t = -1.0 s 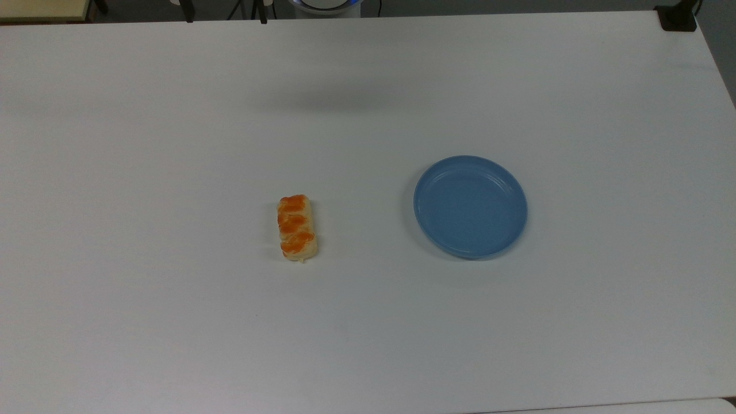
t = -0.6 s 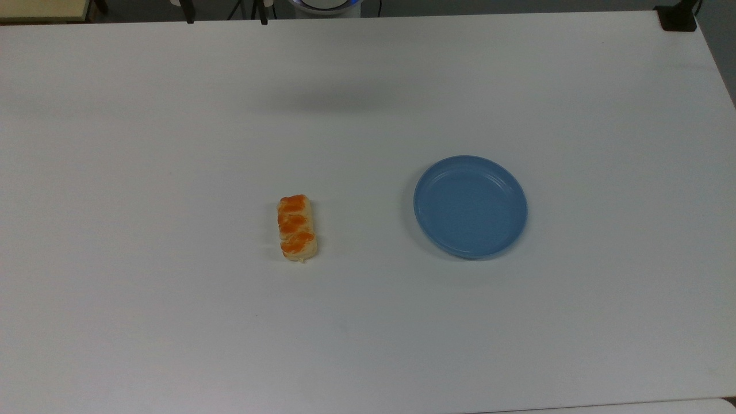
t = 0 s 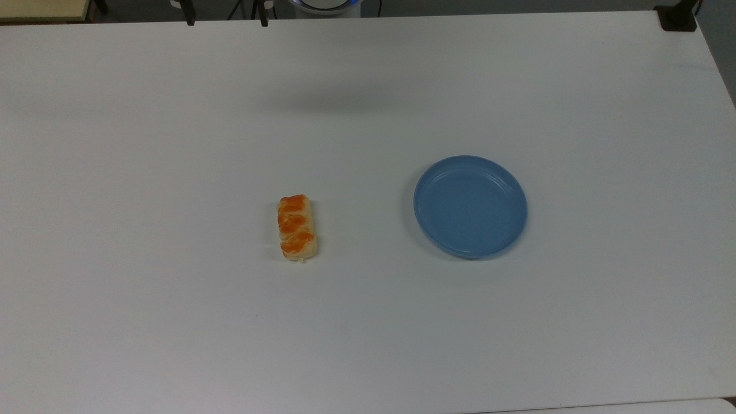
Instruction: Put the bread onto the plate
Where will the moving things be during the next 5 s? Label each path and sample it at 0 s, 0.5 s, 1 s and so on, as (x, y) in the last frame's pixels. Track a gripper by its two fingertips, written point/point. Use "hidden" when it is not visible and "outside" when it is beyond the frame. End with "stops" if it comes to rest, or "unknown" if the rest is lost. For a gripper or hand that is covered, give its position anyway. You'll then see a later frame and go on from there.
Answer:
golden bread roll: (297, 228) (297, 228) (297, 228) (297, 228) (297, 228) (297, 228) (297, 228) (298, 229) (327, 213) (406, 166) (439, 167)
black two-finger gripper: (191, 24)/(265, 25) (191, 26)/(265, 26) (190, 28)/(264, 26) (193, 38)/(266, 34) (215, 88)/(284, 85) (250, 174)/(311, 176) (266, 208)/(322, 212) (277, 220)/(319, 224) (317, 205)/(338, 208) (394, 156)/(416, 159) (429, 156)/(451, 162)

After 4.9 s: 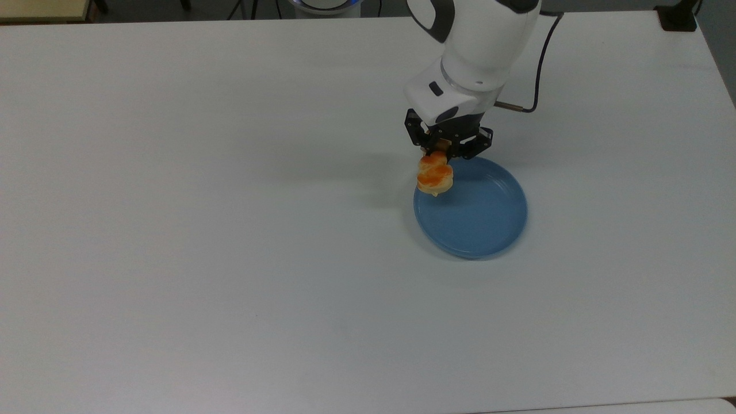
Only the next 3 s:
golden bread roll: (437, 164) (453, 181) (462, 191) (467, 197) stops
black two-finger gripper: (427, 154)/(449, 160) (442, 172)/(464, 178) (446, 184)/(476, 191) (444, 189)/(486, 200) (414, 160)/(472, 179) (326, 64)/(391, 87) (230, 25)/(303, 39)

